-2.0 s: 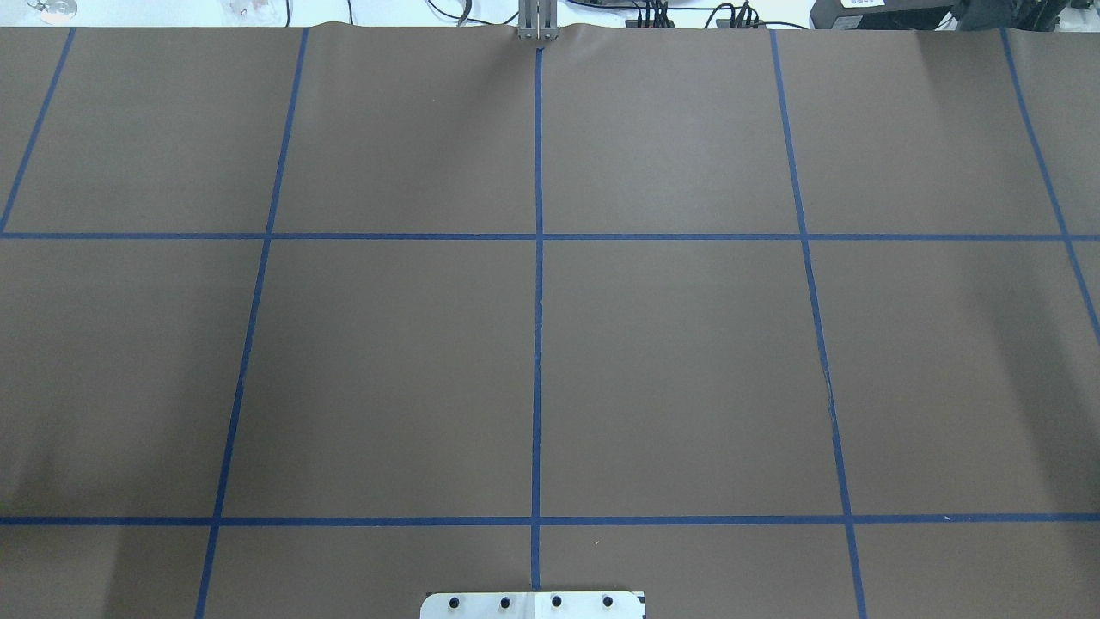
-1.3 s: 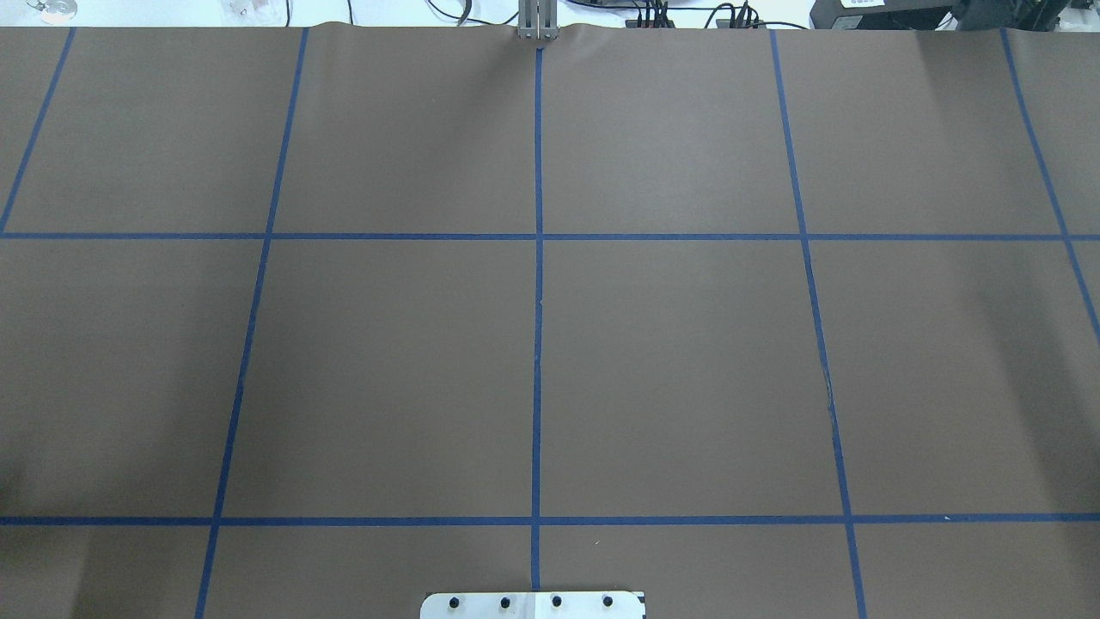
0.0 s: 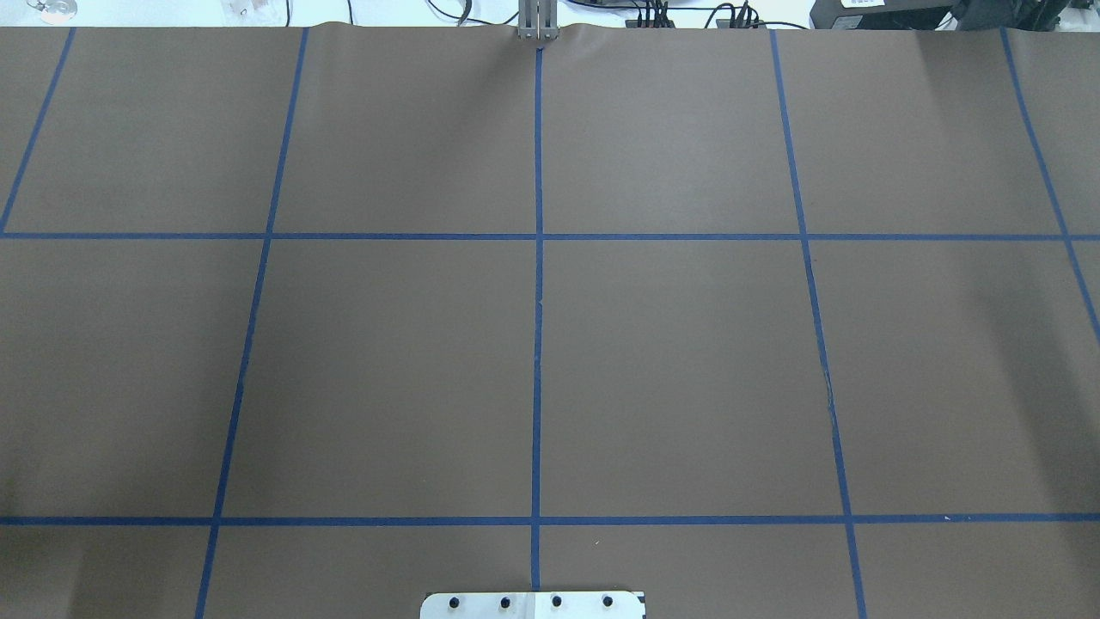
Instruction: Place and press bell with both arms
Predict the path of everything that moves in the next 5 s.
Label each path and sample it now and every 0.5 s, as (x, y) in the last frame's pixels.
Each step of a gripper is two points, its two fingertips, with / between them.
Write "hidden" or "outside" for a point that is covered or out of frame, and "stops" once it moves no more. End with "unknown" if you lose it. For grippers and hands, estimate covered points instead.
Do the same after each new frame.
small blue bell: hidden hidden hidden hidden hidden hidden (457, 225) (500, 239) (533, 249) hidden hidden
robot's left gripper: outside outside outside outside (89, 227)/(148, 205) (294, 202)/(349, 196) (425, 219)/(471, 222) (494, 241)/(538, 245) (512, 242)/(555, 246) (515, 241)/(561, 246) (531, 231)/(592, 235)

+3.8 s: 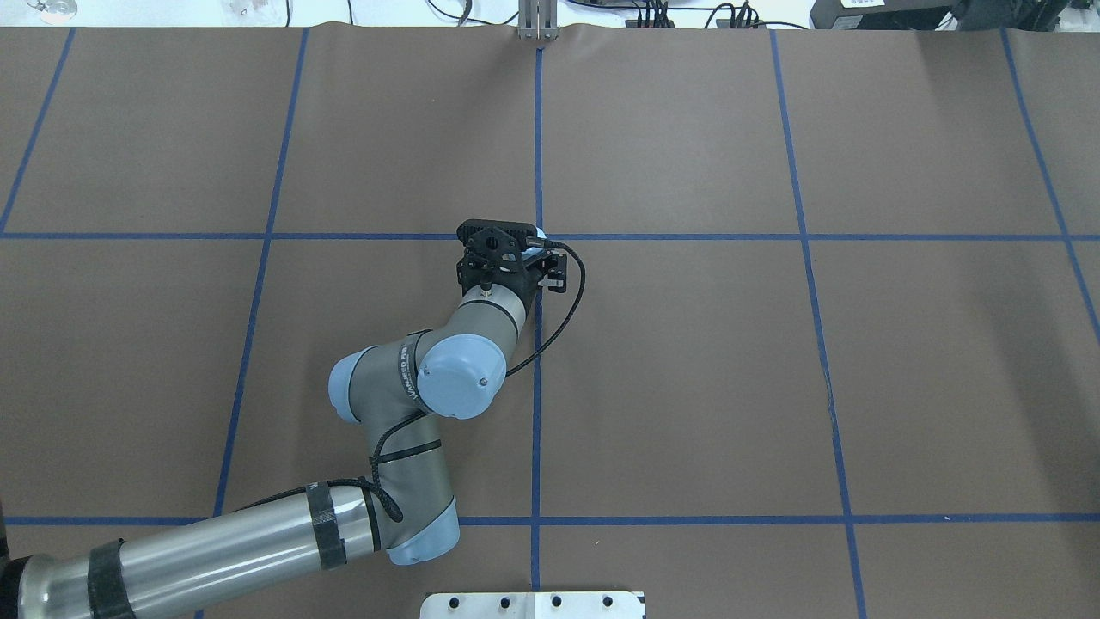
robot's left gripper: (507, 242)/(550, 246) (517, 241)/(559, 245) (517, 241)/(577, 246) (537, 200)/(600, 203) (449, 132)/(510, 131) (292, 120)/(352, 123) (123, 172)/(188, 183) (12, 222)/(84, 237) outside/(41, 262) stops
robot's right gripper: outside outside outside outside outside (1008, 173)/(1074, 167) (748, 192)/(817, 195) (645, 226)/(672, 229) (577, 223)/(577, 223) (545, 222)/(545, 222) (534, 226)/(534, 226)

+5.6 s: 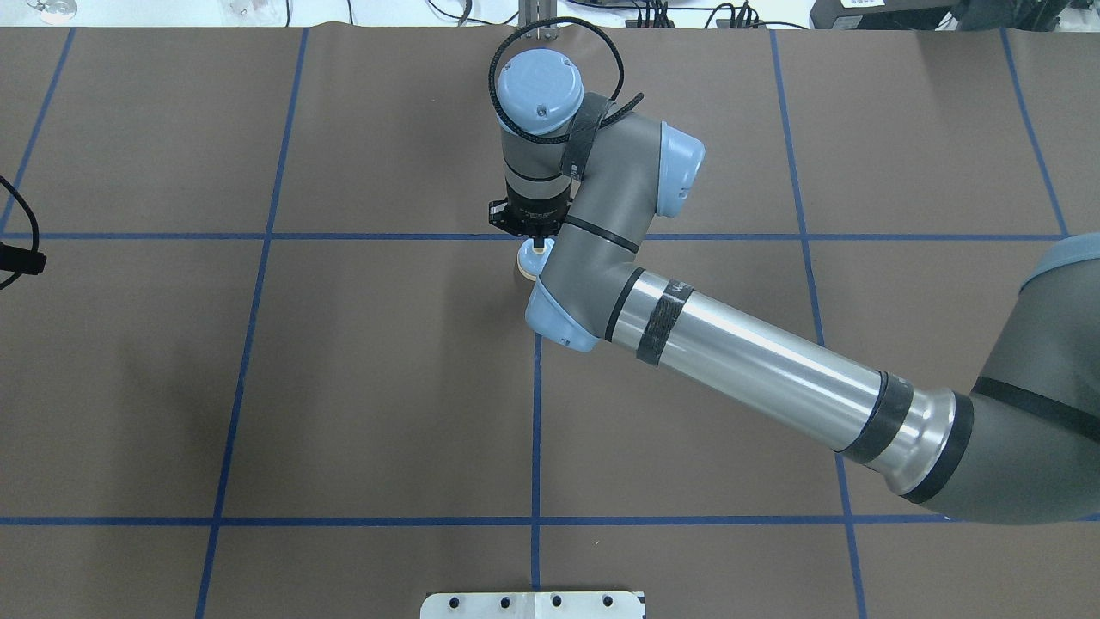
robot's left gripper: outside/(38, 263) outside/(37, 263) outside/(37, 263) outside/(32, 263) outside outside outside outside outside outside outside
robot's right gripper: (537, 242)/(537, 242) (538, 247)/(538, 247) (536, 246)/(536, 246) (539, 206)/(551, 207) (680, 173)/(741, 166) (927, 178)/(994, 158) outside outside outside stops

